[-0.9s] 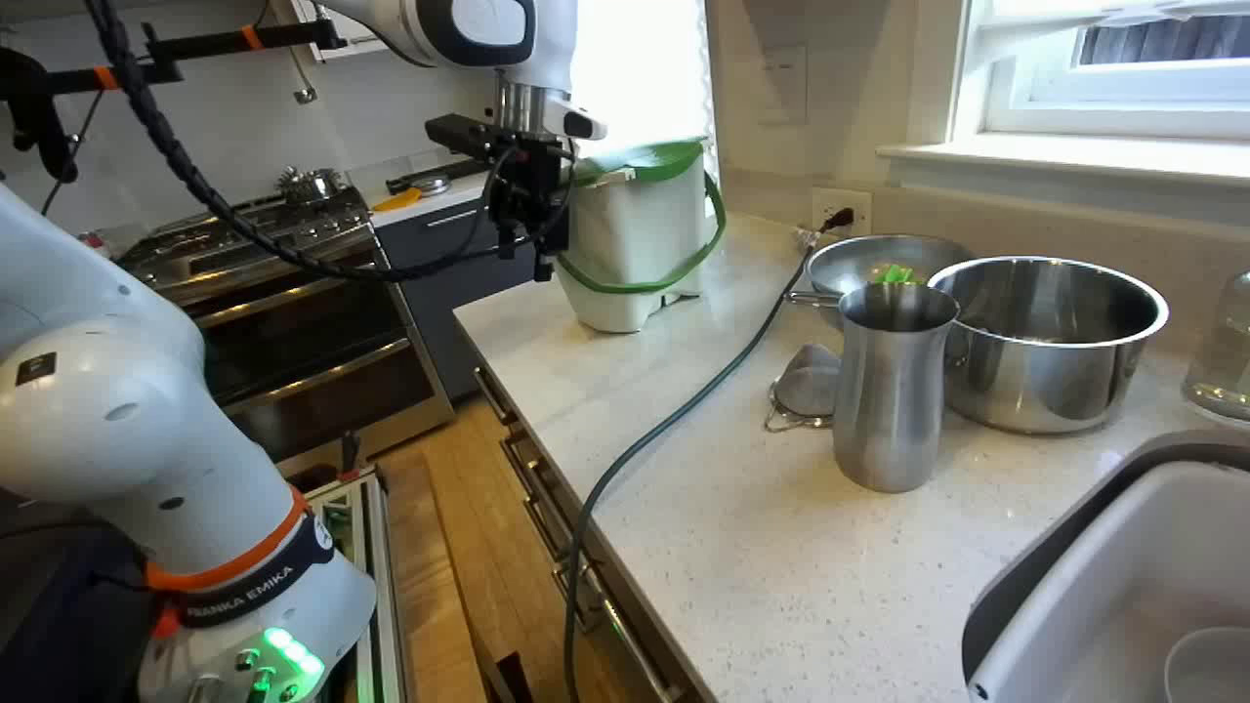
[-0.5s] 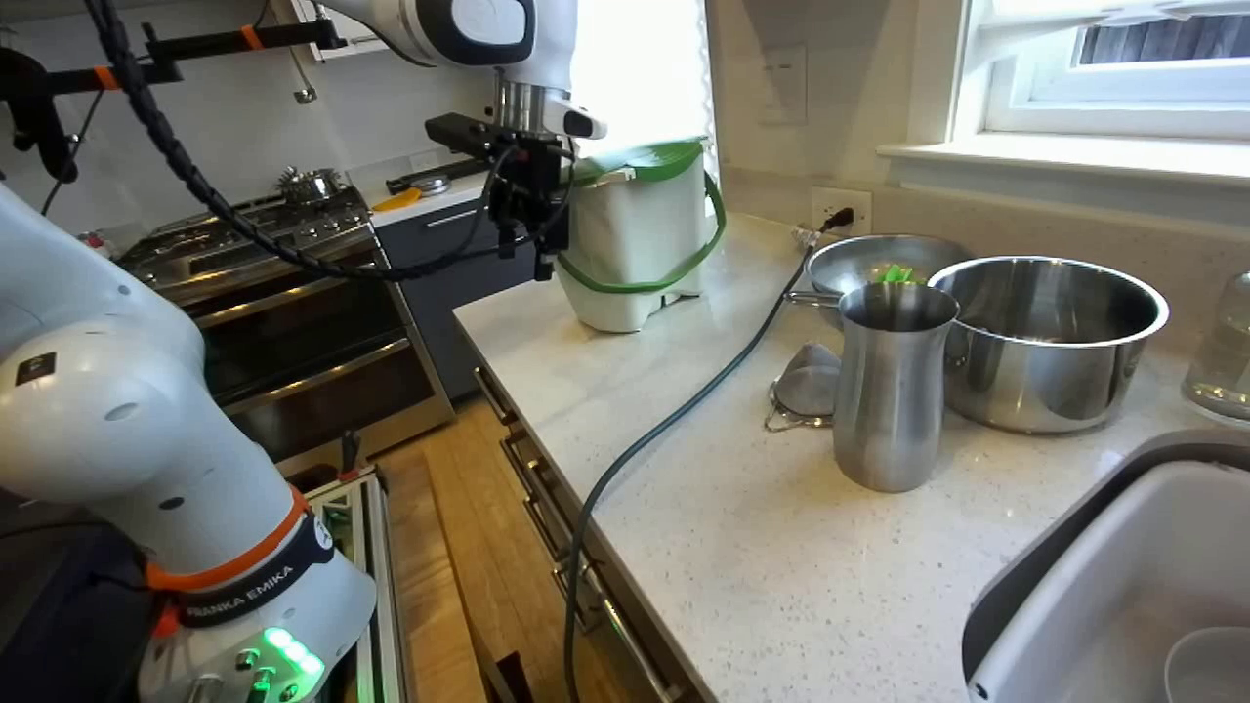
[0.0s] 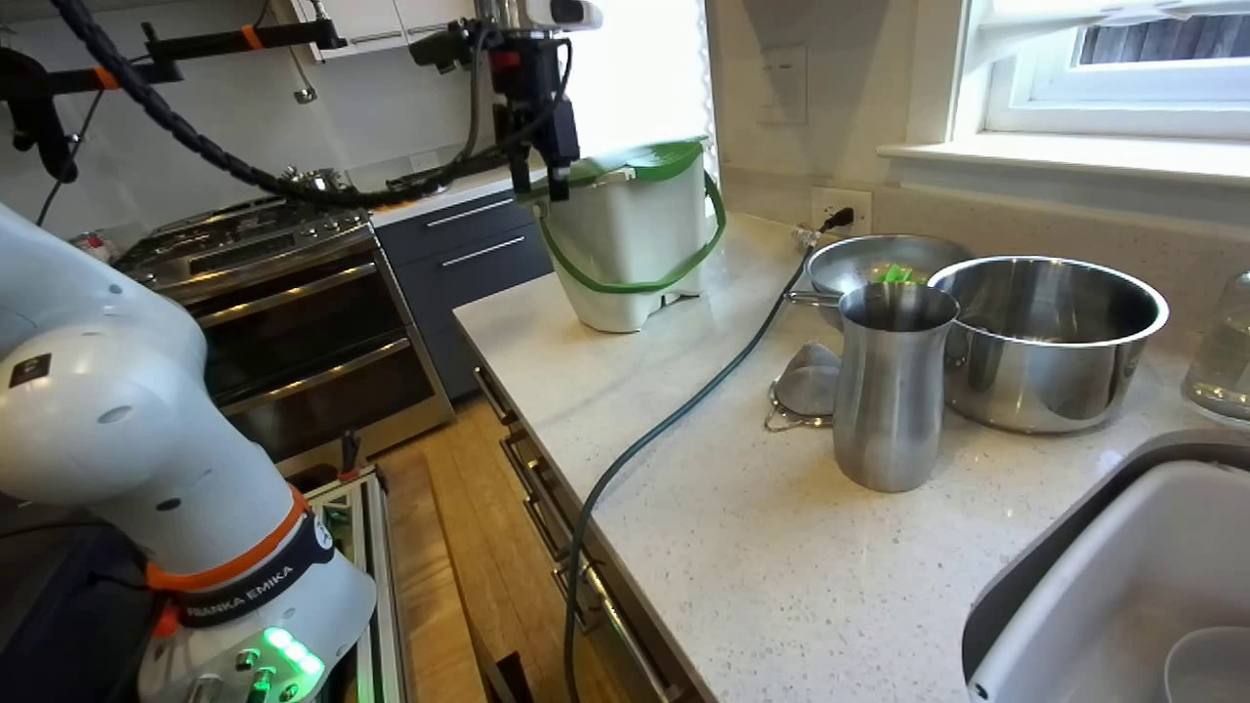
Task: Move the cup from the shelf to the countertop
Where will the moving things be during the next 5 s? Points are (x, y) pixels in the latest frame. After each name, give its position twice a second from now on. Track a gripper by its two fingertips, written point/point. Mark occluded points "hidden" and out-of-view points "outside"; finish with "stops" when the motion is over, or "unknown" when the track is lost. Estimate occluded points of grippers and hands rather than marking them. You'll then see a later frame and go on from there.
gripper: (560, 203)/(525, 196) (605, 38)/(569, 62) (609, 0)/(573, 28) outside outside outside outside outside outside outside outside

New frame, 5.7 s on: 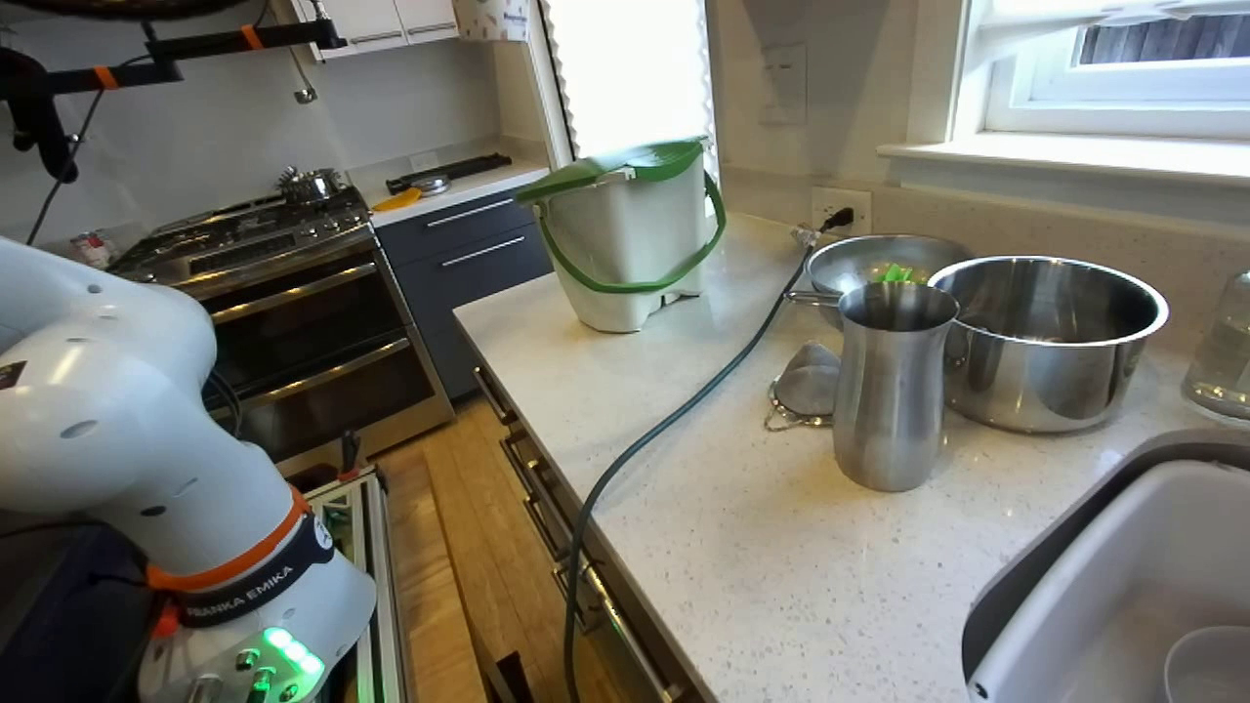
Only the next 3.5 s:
patterned paper cup: (488, 0) (511, 70) (533, 140) (559, 211) (598, 286) (603, 325) (607, 338) (611, 343)
gripper: outside (546, 41)/(545, 41) (548, 65)/(547, 65) (596, 209)/(595, 209) (637, 282)/(636, 281) (631, 328)/(630, 327) (651, 319)/(629, 306) (666, 243)/(617, 223)

